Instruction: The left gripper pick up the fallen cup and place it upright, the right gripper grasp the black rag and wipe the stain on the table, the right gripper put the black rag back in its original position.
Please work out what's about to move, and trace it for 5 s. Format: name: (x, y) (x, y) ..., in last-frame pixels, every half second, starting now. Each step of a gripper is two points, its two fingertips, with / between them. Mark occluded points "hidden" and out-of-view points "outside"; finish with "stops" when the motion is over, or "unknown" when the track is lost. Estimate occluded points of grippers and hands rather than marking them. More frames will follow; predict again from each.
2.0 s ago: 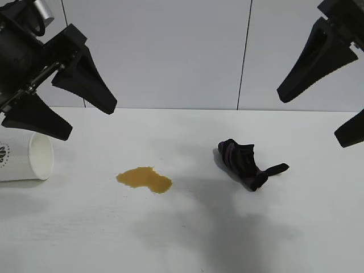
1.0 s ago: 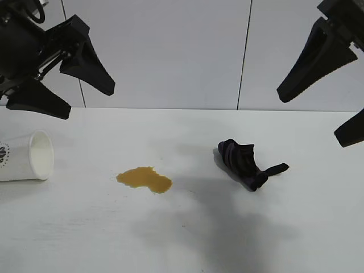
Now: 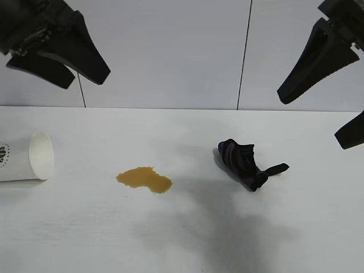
white paper cup: (21, 158) (21, 158) (21, 158) (21, 158) (21, 158) (20, 158) (20, 159) (24, 157) (29, 154) (40, 141) (58, 102)
robot's left gripper: (75, 85)/(95, 84) (35, 70)/(32, 94) (43, 99)/(34, 124) (33, 119)/(17, 142) (38, 128)/(21, 156) (43, 148)/(26, 175) (41, 151)/(22, 178) (40, 152)/(24, 177) (39, 152)/(25, 176) (59, 130)/(54, 153) (97, 51)/(110, 68)

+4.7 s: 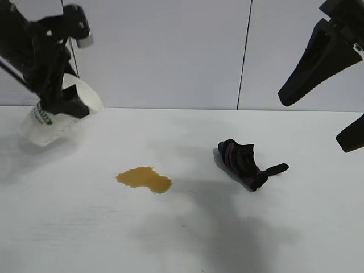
white paper cup: (60, 111) (56, 97) (52, 83) (50, 89) (52, 124) (58, 154) (59, 153) (62, 152) (61, 152) stops
robot's left gripper: (78, 92)/(82, 113) (105, 42)/(118, 58) (63, 35)/(70, 44) (51, 61)/(59, 73) (51, 96)/(59, 111) (60, 128)/(66, 142) (61, 126)/(66, 144) (61, 123)/(68, 143) (52, 109)/(62, 126) (26, 43)/(40, 54) outside
robot's right gripper: (297, 115)/(333, 143) (297, 115)/(333, 143) (297, 115)/(333, 143) (297, 115)/(333, 143) (297, 115)/(333, 143) (297, 115)/(333, 143) (297, 114)/(332, 142) (297, 113)/(332, 140) (297, 113)/(332, 140) (296, 112)/(331, 140) (295, 109)/(329, 136)

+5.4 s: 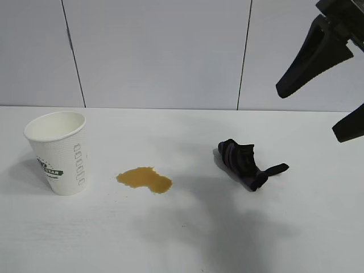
robot's right gripper: (294, 107)/(329, 133) (294, 107)/(329, 133) (295, 107)/(329, 133) (295, 108)/(330, 134) (295, 108)/(330, 134) (296, 109)/(330, 134) (318, 81)/(353, 98) (288, 92)/(323, 103) (235, 140)/(266, 141) (229, 151)/(258, 151) (231, 157)/(256, 157)

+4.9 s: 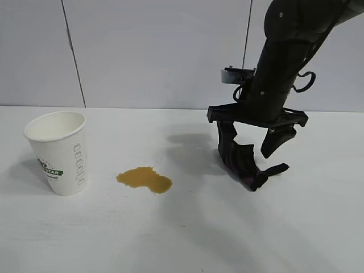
black rag: (246, 164) (246, 164) (247, 166) (239, 169) (192, 173) (147, 173) (127, 177) (122, 179) (120, 179) (122, 177) (146, 173)
robot's right gripper: (230, 156)/(257, 156) (231, 161)/(255, 162) (243, 162)/(244, 162) (236, 158)/(237, 158) (190, 160)/(191, 160) (140, 150)/(142, 150) (123, 165)/(125, 166) (120, 171)/(121, 171) (117, 170)/(119, 171) (121, 171)/(122, 172) (148, 170)/(150, 170)

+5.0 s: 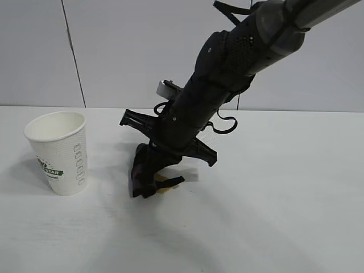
black rag: (146, 173) (186, 173) (201, 175) (142, 180) (112, 186) (124, 187) (165, 184) (232, 176) (244, 179) stops
robot's right gripper: (148, 170)/(150, 170) (185, 169)/(186, 169) (199, 164)/(200, 164) (138, 166)/(140, 167) (110, 176)/(112, 176) (116, 176)/(118, 177) (170, 182)/(171, 182) (239, 160)/(240, 160) (247, 162)/(253, 162) (234, 159)/(260, 160) (243, 61)/(273, 67)

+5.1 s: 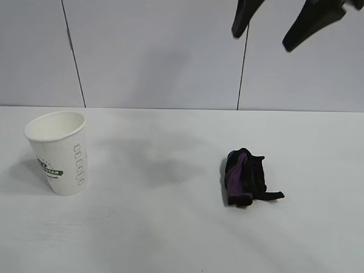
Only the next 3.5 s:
robot's right gripper: (248, 36)/(280, 44) outside stops

